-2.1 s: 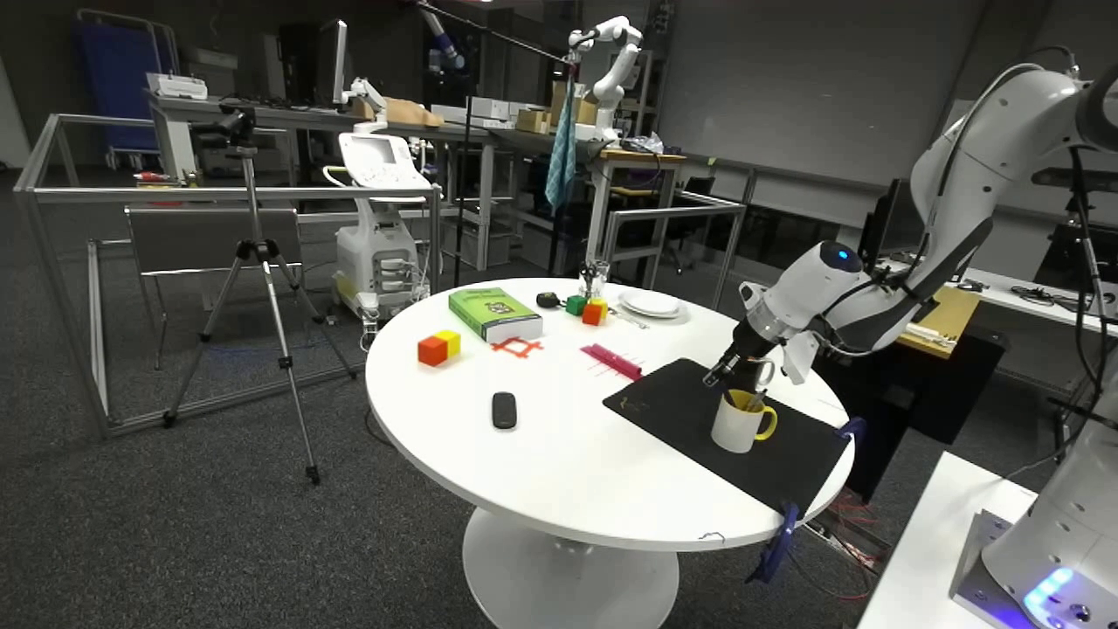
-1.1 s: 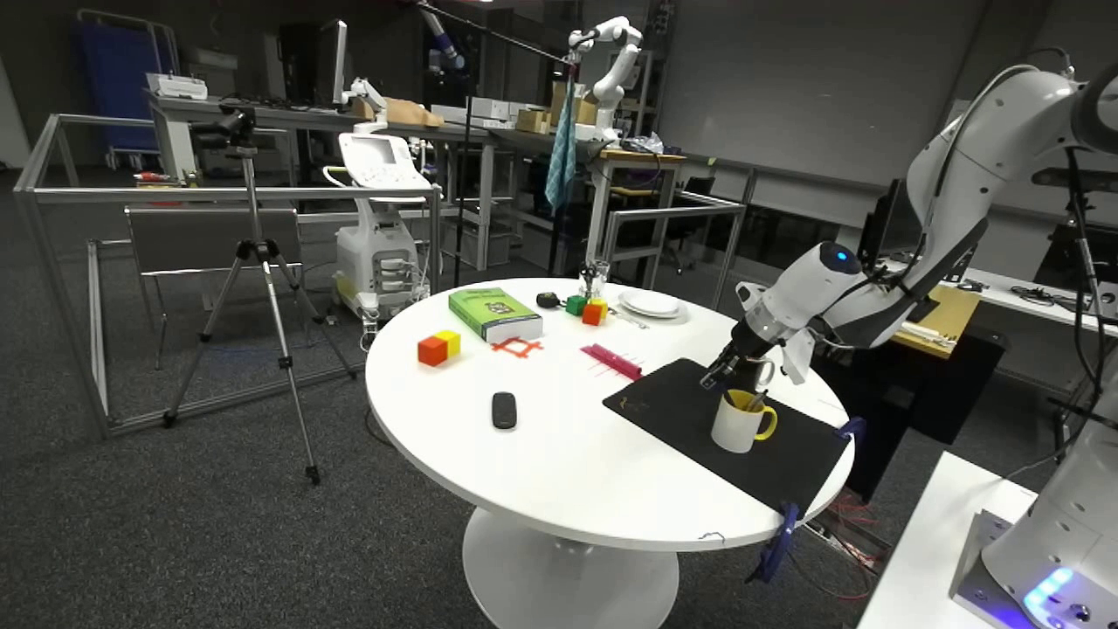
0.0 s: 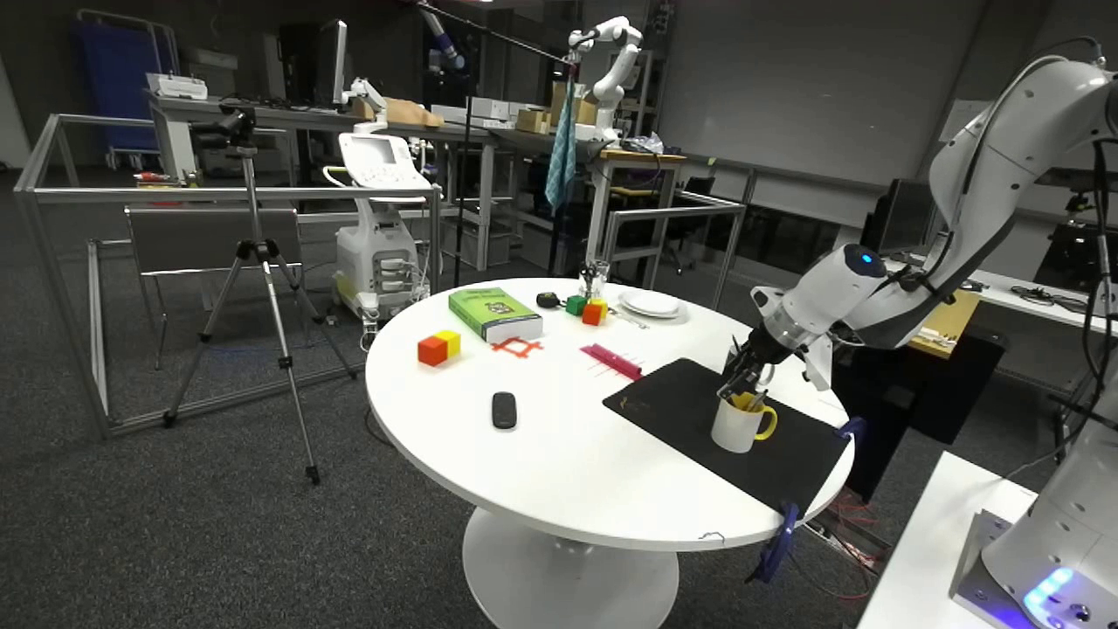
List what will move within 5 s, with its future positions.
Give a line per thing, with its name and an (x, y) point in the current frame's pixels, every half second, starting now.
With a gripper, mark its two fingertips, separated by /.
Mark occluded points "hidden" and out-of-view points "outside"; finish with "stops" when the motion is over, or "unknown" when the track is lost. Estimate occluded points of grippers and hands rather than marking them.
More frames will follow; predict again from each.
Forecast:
blue pen: (732, 414) (732, 414) (732, 414) (732, 414) (732, 414) (730, 411) (728, 400) (735, 361) (749, 309) (764, 280) (771, 270)
gripper: (727, 372)/(720, 397) (730, 381)/(726, 395) (733, 374)/(727, 394) (733, 374)/(725, 397) (725, 385)/(722, 394) (722, 387)/(721, 390) (721, 377)/(719, 380) (729, 338)/(727, 341) (748, 284)/(745, 285) (770, 245)/(767, 246) (781, 240)/(777, 240)

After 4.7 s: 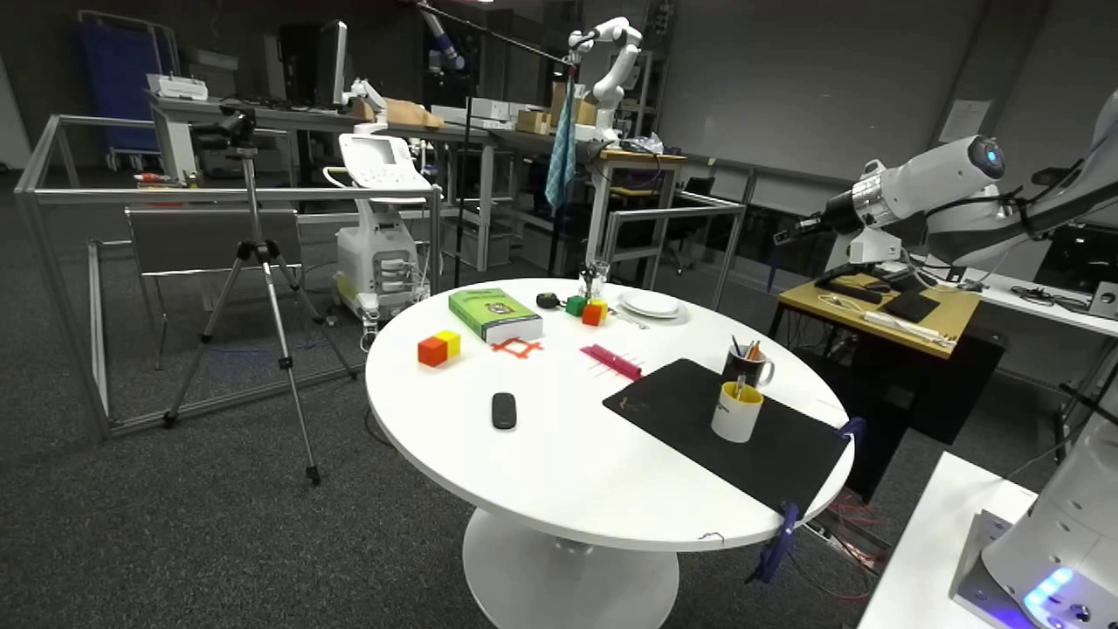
blue pen: (770, 271) (772, 269) (771, 271) (771, 274) (770, 274) (772, 282) (769, 299) (751, 316) (741, 344) (738, 351) (735, 358)
gripper: (778, 240)/(775, 240) (780, 240)/(776, 240) (778, 242)/(774, 242) (776, 244)/(772, 244) (776, 248)/(772, 248) (776, 255)/(772, 255) (768, 276)/(764, 277) (749, 293)/(746, 293) (737, 324)/(734, 325) (733, 344)/(729, 346) (740, 336)/(723, 343)

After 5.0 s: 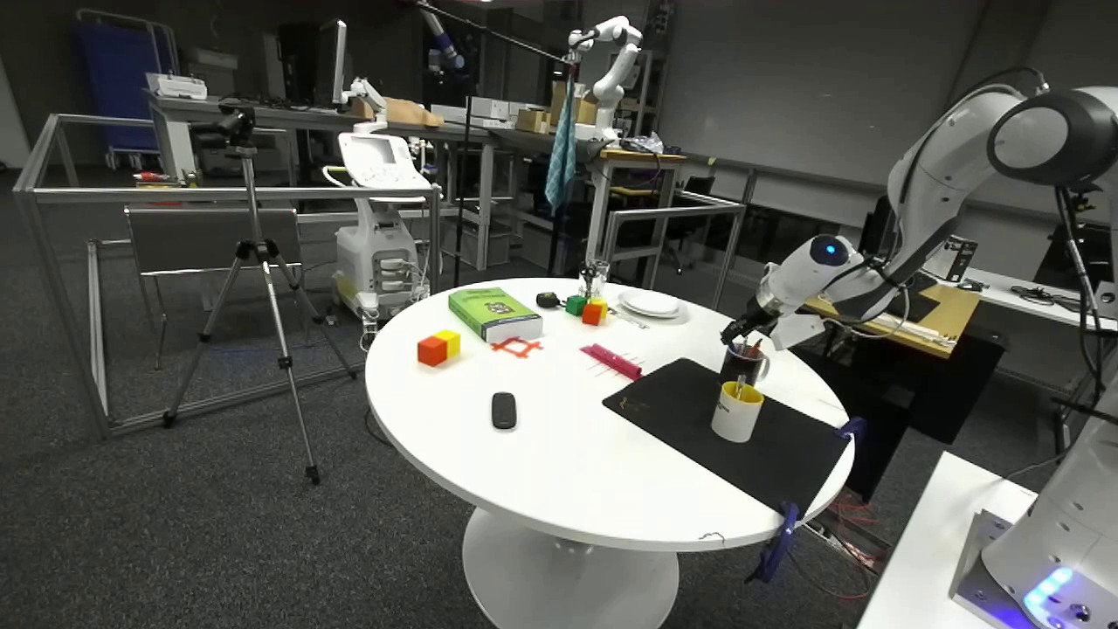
gripper: (740, 336)/(723, 343) (744, 313)/(719, 322) (763, 333)/(740, 344) (772, 342)/(750, 354) (784, 356)/(759, 369) (781, 321)/(750, 330) (783, 300)/(749, 304) (784, 300)/(747, 300) (785, 300)/(747, 299) (783, 304)/(745, 301) (771, 311)/(731, 300)

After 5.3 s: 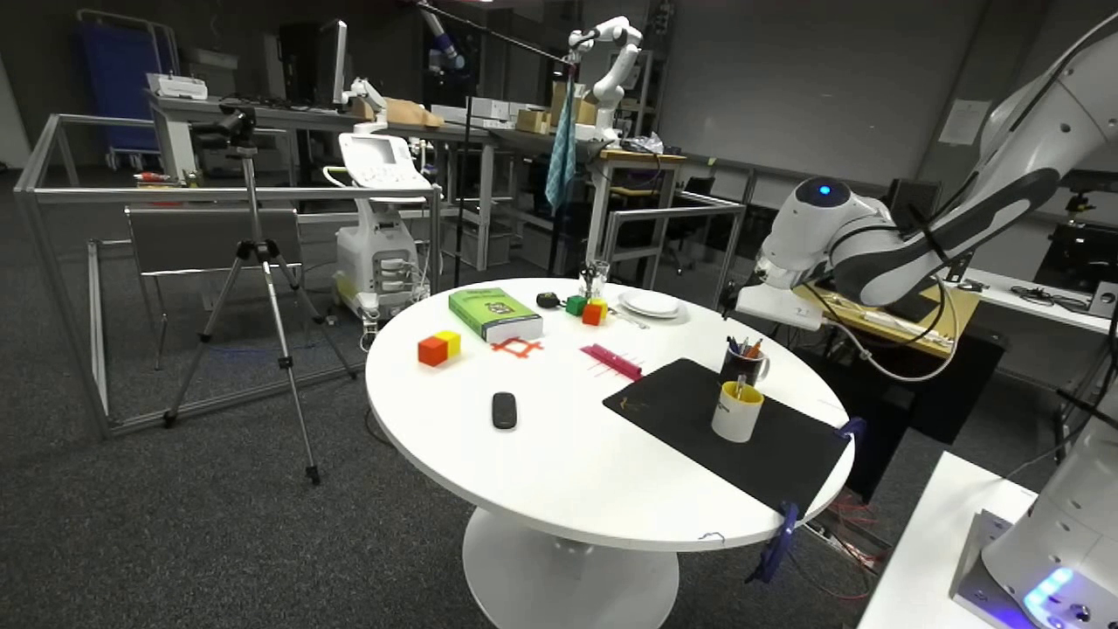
grey pen: (737, 405) (737, 405) (737, 405) (737, 405) (737, 405) (737, 405) (737, 404) (737, 404) (735, 400) (730, 382) (732, 352)
gripper: (766, 328)/(725, 317) (761, 352)/(719, 342) (763, 363)/(720, 355) (761, 367)/(719, 363) (759, 370)/(718, 363) (760, 378)/(719, 368) (754, 377)/(724, 369) (741, 375)/(735, 373) (739, 373)/(735, 372) (735, 355)/(732, 354) (739, 329)/(736, 327)

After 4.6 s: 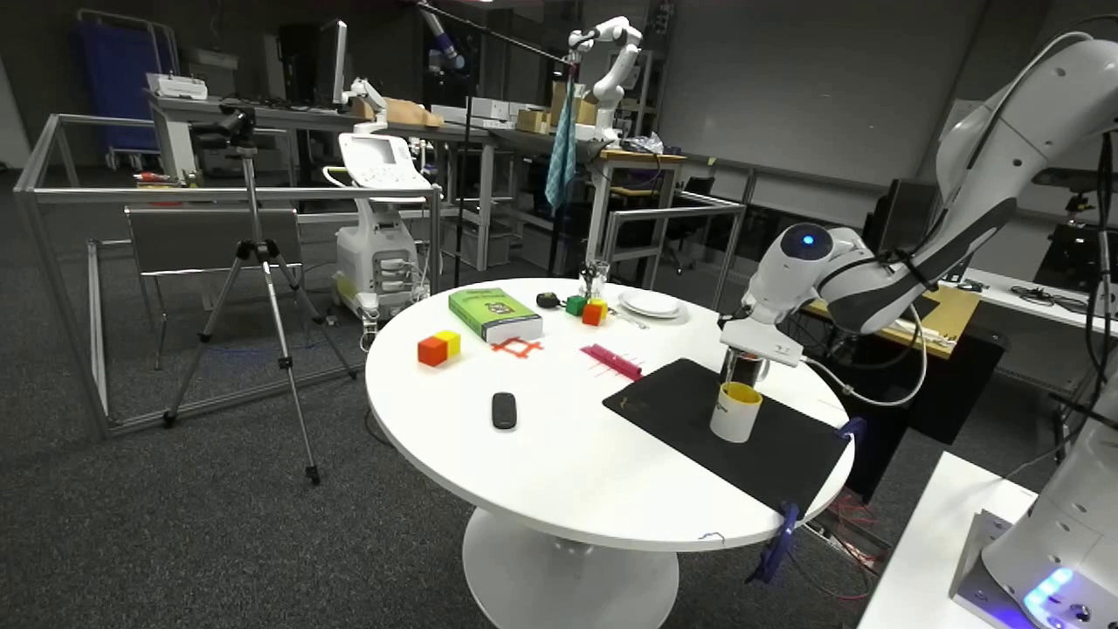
grey pen: (728, 376) (733, 346) (749, 334) (765, 324) (777, 316) (774, 319) (772, 321) (762, 330) (750, 340) (739, 350) (740, 353)
gripper: (735, 349)/(731, 348) (741, 324)/(738, 322) (761, 297)/(758, 296) (787, 286)/(783, 284) (801, 278)/(797, 277) (796, 280)/(793, 279) (796, 281)/(792, 280) (778, 286)/(775, 285) (753, 292)/(750, 292) (743, 304)/(740, 304) (746, 312)/(735, 311)

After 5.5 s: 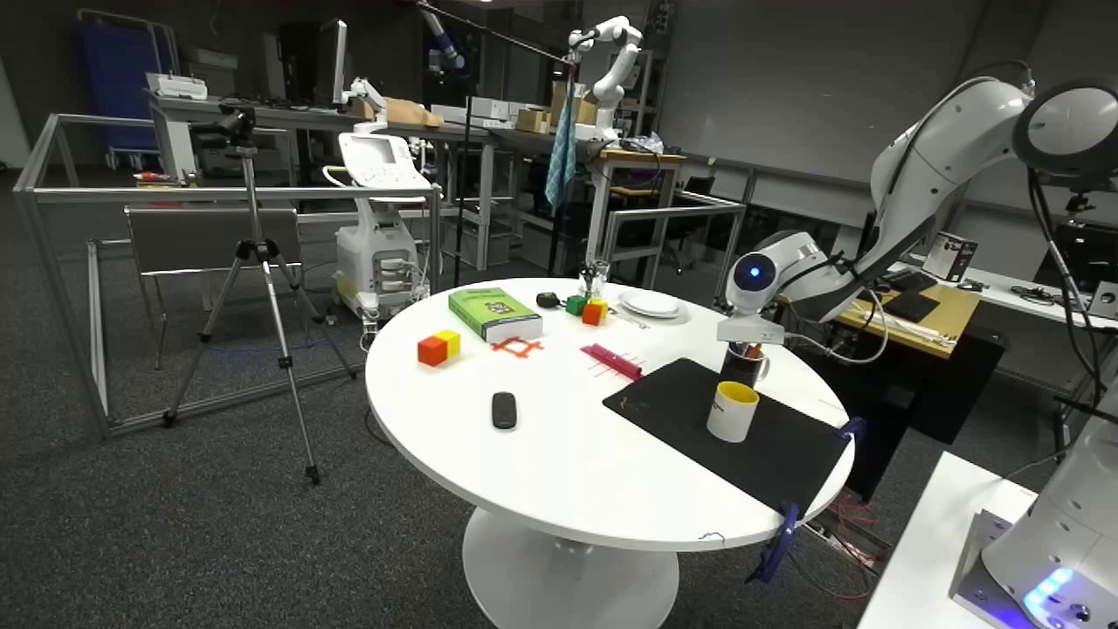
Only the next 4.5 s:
gripper: (755, 312)/(725, 311) (753, 308)/(717, 310) (739, 312)/(706, 320) (740, 321)/(712, 335) (741, 324)/(719, 342) (737, 330)/(723, 352) (737, 330)/(727, 352) (735, 334)/(728, 357) stops

